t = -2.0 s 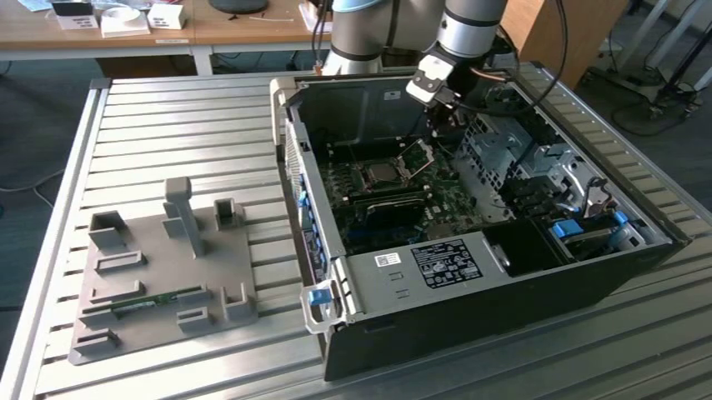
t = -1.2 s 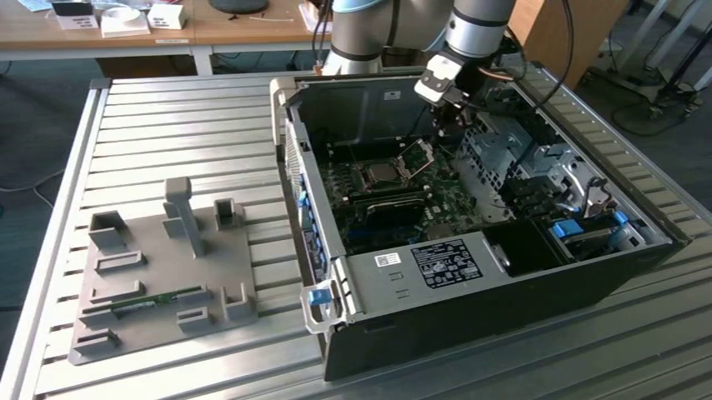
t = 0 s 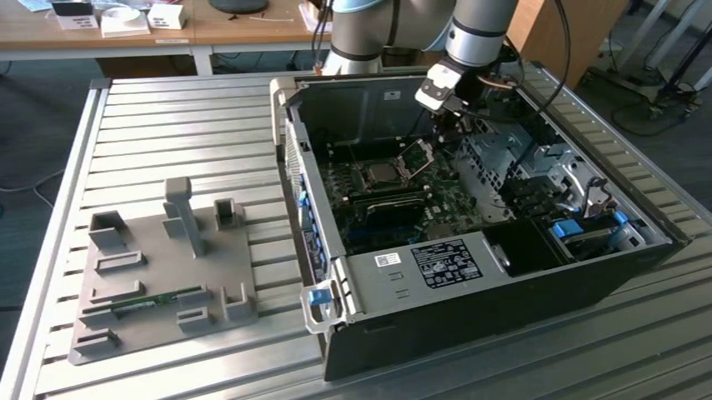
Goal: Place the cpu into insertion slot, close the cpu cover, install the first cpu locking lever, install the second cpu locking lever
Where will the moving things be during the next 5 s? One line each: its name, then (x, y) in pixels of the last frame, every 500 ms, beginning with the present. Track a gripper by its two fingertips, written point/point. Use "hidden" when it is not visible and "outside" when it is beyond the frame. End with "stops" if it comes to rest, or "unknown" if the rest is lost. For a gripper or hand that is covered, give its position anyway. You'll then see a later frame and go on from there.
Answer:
metal CPU socket cover: (415, 159) (415, 159) (415, 159) (415, 159) (413, 159) (411, 158) (409, 158) (407, 158) (405, 158) stops
black robot gripper: (444, 147)/(446, 151) (442, 149)/(444, 153) (440, 149)/(442, 153) (437, 149)/(439, 153) (432, 149)/(434, 154) (426, 150)/(428, 154) (421, 150)/(423, 154) (417, 150)/(419, 155) (414, 150)/(416, 155) stops

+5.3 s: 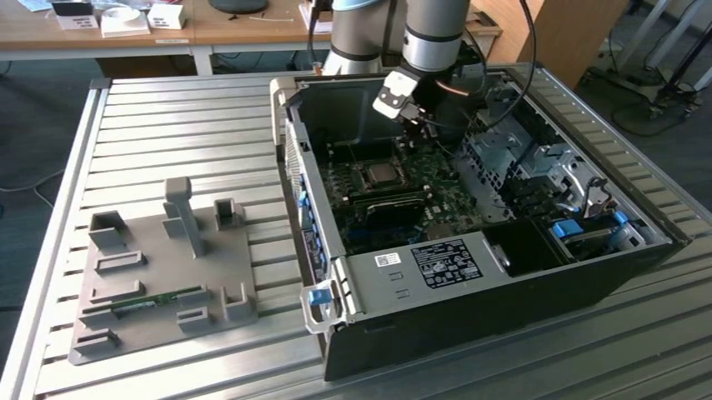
metal CPU socket cover: (399, 158) (394, 163) (390, 168) (385, 172) stops

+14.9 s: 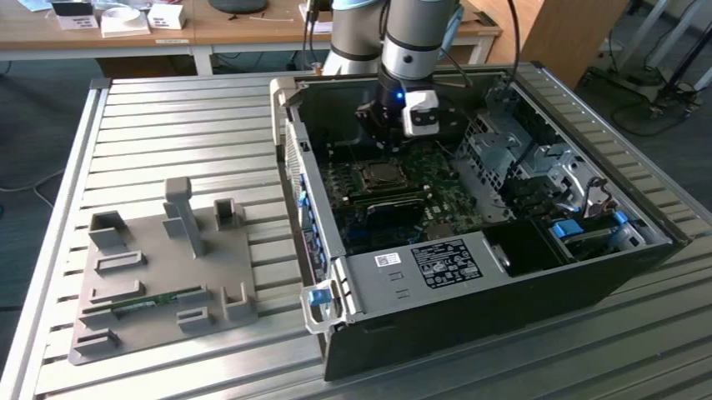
black robot gripper: (386, 159)/(392, 159) (386, 159)/(392, 159) (386, 160)/(392, 159) (386, 160)/(391, 159) (385, 161)/(390, 159) (385, 161)/(390, 159) (384, 162)/(389, 159) (382, 163)/(386, 161) (380, 165)/(384, 162) (377, 166)/(382, 164) (375, 169)/(380, 166)

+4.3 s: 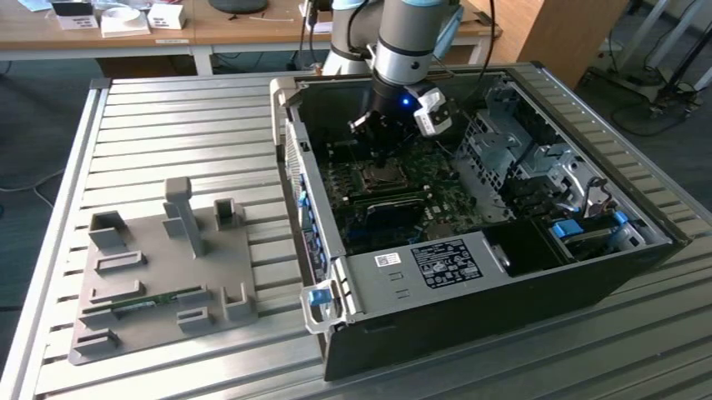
black robot gripper: (378, 166)/(383, 163) (376, 168)/(381, 165) (374, 170)/(378, 168) (372, 172)/(376, 170) (370, 174)/(374, 171) (368, 175)/(372, 173) stops

